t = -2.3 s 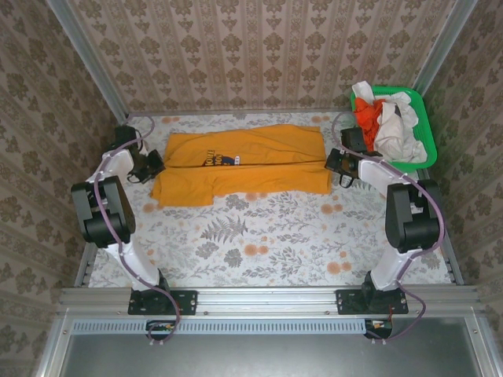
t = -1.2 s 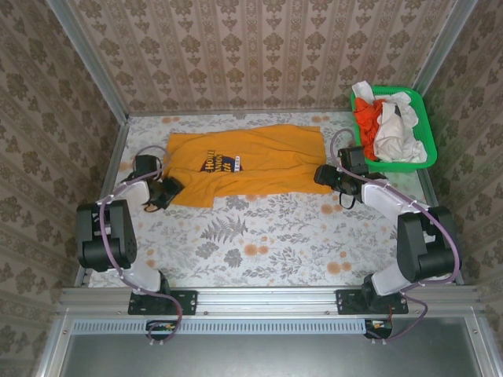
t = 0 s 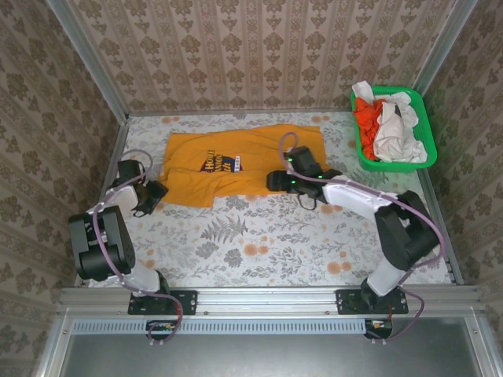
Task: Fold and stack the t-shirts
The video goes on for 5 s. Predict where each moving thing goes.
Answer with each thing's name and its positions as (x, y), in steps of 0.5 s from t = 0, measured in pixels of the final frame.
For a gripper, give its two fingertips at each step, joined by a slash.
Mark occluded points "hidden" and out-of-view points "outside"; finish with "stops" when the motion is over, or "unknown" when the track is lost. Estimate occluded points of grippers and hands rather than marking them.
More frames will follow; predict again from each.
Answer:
mustard yellow t-shirt: (242, 163) (242, 163) (242, 163) (242, 163) (243, 162) (244, 162) (247, 165) (251, 171) (254, 181) (254, 187) (254, 187)
robot's left gripper: (155, 204)/(164, 193) (163, 196)/(163, 196) (164, 196)/(164, 195) (164, 193)/(164, 193) (158, 173)/(158, 173) (166, 179)/(166, 178) (161, 175)/(178, 161) (175, 179)/(191, 166) (174, 202)/(190, 188) (152, 166)/(171, 151) (166, 163)/(179, 154)
robot's right gripper: (270, 182)/(287, 183) (240, 186)/(256, 185) (211, 203)/(224, 202) (209, 201)/(210, 201) (208, 182)/(208, 182) (217, 174)/(217, 174) (225, 172)/(239, 171) (263, 172)/(277, 174) (274, 200)/(288, 202) (274, 173)/(289, 175) (285, 159)/(299, 162)

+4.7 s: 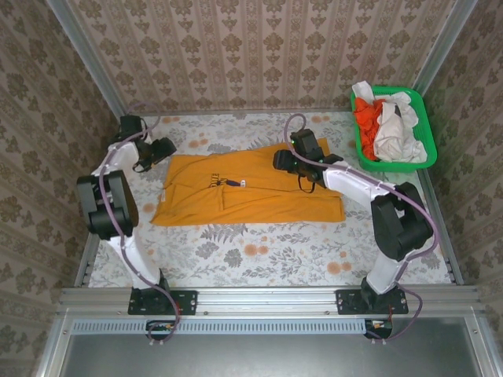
robot's left gripper: (156, 162)/(172, 152) (173, 158)/(183, 152) (178, 156)/(178, 156) (173, 161)/(173, 160) (173, 159)/(174, 159) (174, 158)/(174, 158) (174, 158)/(174, 158) (175, 158)/(175, 158) (174, 155)/(174, 155) (169, 145)/(169, 144) (165, 156)/(166, 156)
robot's right gripper: (278, 160)/(293, 162) (292, 155)/(306, 159) (304, 144)/(318, 148) (316, 139)/(327, 143) (320, 141)/(327, 143) (318, 140)/(328, 143) (318, 133)/(329, 136) (323, 138)/(325, 138) (325, 141)/(325, 141) (330, 137)/(330, 137) (337, 153)/(338, 153)

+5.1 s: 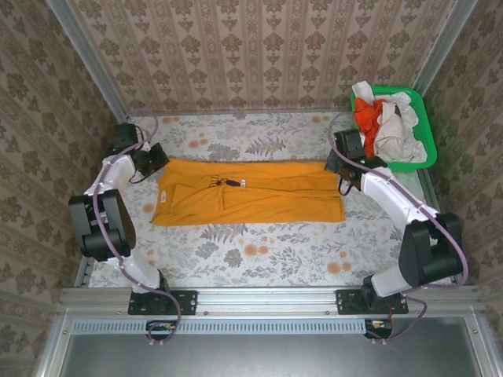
mustard yellow t-shirt: (250, 192) (247, 197) (245, 199) (244, 201) (247, 202) (248, 203) (254, 200) (250, 201) stops
robot's left gripper: (166, 161)/(166, 161) (164, 167)/(164, 167) (164, 173)/(164, 173) (163, 183)/(164, 183) (161, 178)/(161, 177) (164, 193)/(164, 193) (160, 175)/(160, 174) (162, 189)/(162, 189) (162, 195)/(162, 195) (159, 200)/(164, 195) (167, 185)/(190, 173)
robot's right gripper: (339, 161)/(340, 161) (344, 173)/(345, 173) (349, 185)/(349, 185) (349, 194)/(349, 194) (352, 192)/(353, 192) (349, 210)/(350, 210) (345, 159)/(345, 159) (349, 189)/(350, 189) (347, 202)/(347, 202) (340, 215)/(349, 219) (320, 191)/(339, 197)

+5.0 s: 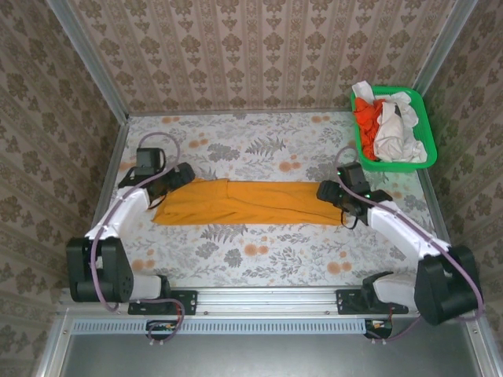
mustard yellow t-shirt: (248, 203) (248, 203) (257, 199) (268, 194) stops
robot's left gripper: (164, 187)/(187, 174) (173, 202)/(191, 190) (187, 193)/(199, 185) (188, 185)/(204, 174) (166, 192)/(184, 177) (172, 192)/(190, 177) (178, 193)/(195, 179) (191, 181)/(201, 174) (199, 178)/(202, 175) (201, 176)/(201, 176) (194, 168)/(194, 168)
robot's right gripper: (323, 191)/(343, 198) (312, 198)/(325, 203) (320, 189)/(333, 195) (321, 175)/(337, 182) (253, 177)/(265, 178) (242, 177)/(249, 178) (241, 176)/(241, 176) (240, 174)/(240, 174) (240, 174)/(240, 174) (240, 174)/(240, 174) (242, 179)/(242, 179)

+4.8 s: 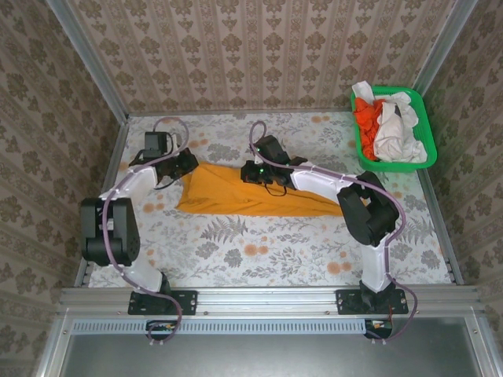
mustard yellow t-shirt: (268, 192) (272, 195) (272, 195) (272, 194) (266, 193) (260, 193) (263, 194) (266, 195) (260, 197) (256, 198) (255, 196)
robot's left gripper: (196, 163)/(197, 163) (193, 187)/(194, 186) (187, 197)/(199, 191) (210, 189)/(230, 183) (202, 179)/(221, 170) (200, 162)/(219, 153) (200, 160)/(222, 152) (210, 165)/(227, 157) (213, 151)/(232, 141) (207, 148)/(227, 139) (219, 148)/(234, 141)
robot's right gripper: (242, 175)/(242, 175) (244, 191)/(245, 191) (243, 186)/(258, 186) (287, 173)/(303, 177) (297, 192)/(312, 198) (276, 202)/(292, 205) (292, 188)/(307, 192) (288, 200)/(303, 204) (269, 213)/(285, 215) (275, 193)/(290, 195) (273, 207)/(281, 208)

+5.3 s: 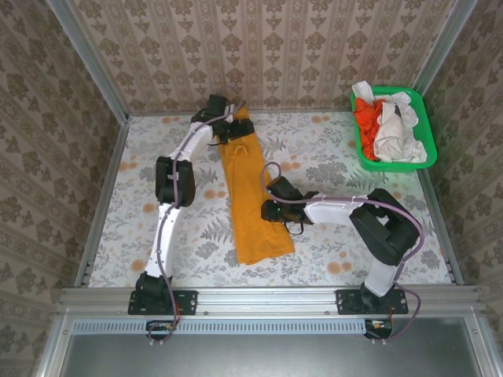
mustard yellow t-shirt: (252, 194) (251, 193) (251, 192) (251, 192) (251, 192) (252, 190) (254, 181) (254, 170) (254, 168) stops
robot's left gripper: (236, 139)/(252, 133) (248, 138)/(266, 130) (222, 127)/(243, 121) (185, 194)/(206, 184) (177, 198)/(198, 187) (175, 199)/(197, 188) (184, 178)/(208, 188) (187, 195)/(207, 216) (185, 192)/(205, 213) (186, 192)/(206, 213) (195, 185)/(217, 202)
robot's right gripper: (265, 213)/(273, 213) (254, 212)/(264, 212) (260, 204)/(279, 192) (261, 245)/(264, 221) (256, 262)/(253, 245) (256, 251)/(255, 251) (268, 241)/(268, 240) (260, 194)/(260, 194) (255, 174)/(255, 174) (254, 168)/(255, 168) (249, 162)/(258, 139)

